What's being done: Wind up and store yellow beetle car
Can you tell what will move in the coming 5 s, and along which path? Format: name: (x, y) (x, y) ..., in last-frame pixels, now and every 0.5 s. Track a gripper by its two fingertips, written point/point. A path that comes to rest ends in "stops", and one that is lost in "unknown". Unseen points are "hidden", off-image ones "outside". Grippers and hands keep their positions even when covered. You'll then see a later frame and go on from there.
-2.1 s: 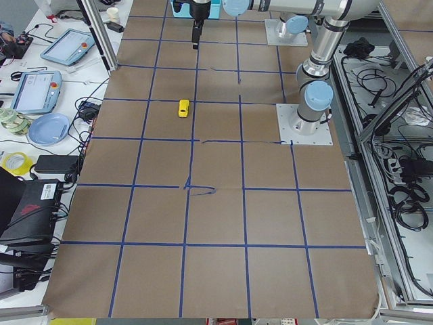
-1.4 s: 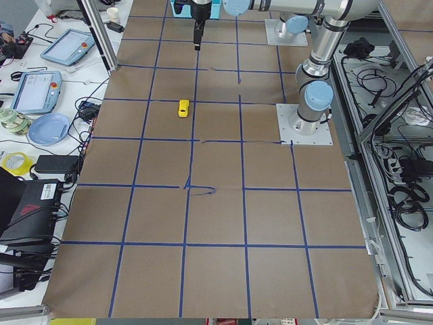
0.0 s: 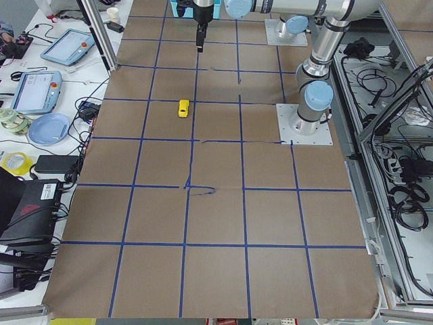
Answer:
robot's left gripper: (200, 52)/(203, 39) (201, 53)/(203, 40) (200, 53)/(203, 40) (196, 59)/(200, 45) (197, 74)/(201, 61) (191, 81)/(198, 69) (183, 82)/(195, 74) (181, 87)/(198, 83) (176, 91)/(194, 91) (175, 101)/(192, 102) (175, 103)/(191, 103)

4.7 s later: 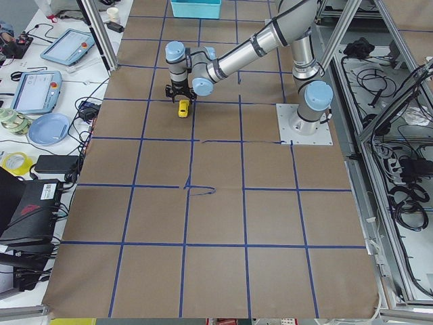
yellow beetle toy car: (183, 108) (183, 108) (183, 108) (183, 108) (182, 109) (181, 109) (180, 113) (181, 121) (181, 125) (181, 128) (181, 131)
robot's left gripper: (175, 102)/(191, 103) (174, 104)/(190, 104) (174, 106)/(189, 107) (175, 106)/(189, 106) (177, 106)/(189, 106) (178, 107)/(186, 107) (178, 110)/(186, 110) (178, 120)/(186, 120) (178, 127)/(186, 127) (178, 129)/(186, 129) (177, 131)/(186, 130)

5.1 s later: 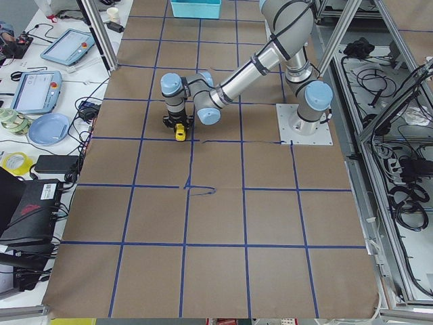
yellow beetle toy car: (181, 131) hidden hidden hidden hidden hidden hidden (189, 23) (189, 23) (189, 21) (187, 18)
robot's left gripper: (177, 131)/(186, 131) (172, 129)/(189, 129) (172, 116)/(189, 115) (175, 79)/(190, 73) (187, 51)/(196, 40) (196, 46)/(200, 33) (194, 47)/(197, 34) stops
robot's right gripper: outside outside outside outside outside outside (198, 7)/(186, 2) (193, 15)/(180, 12) (193, 21)/(181, 18) (195, 22)/(183, 20) (193, 23)/(187, 22)

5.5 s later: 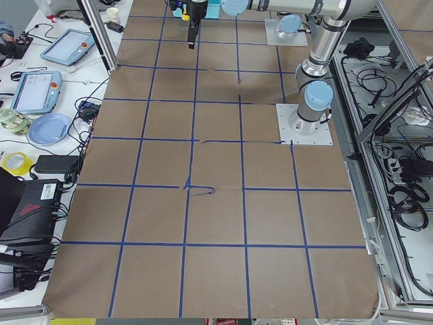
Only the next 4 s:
robot's right gripper: (191, 13)/(184, 12) outside outside outside outside outside outside outside outside

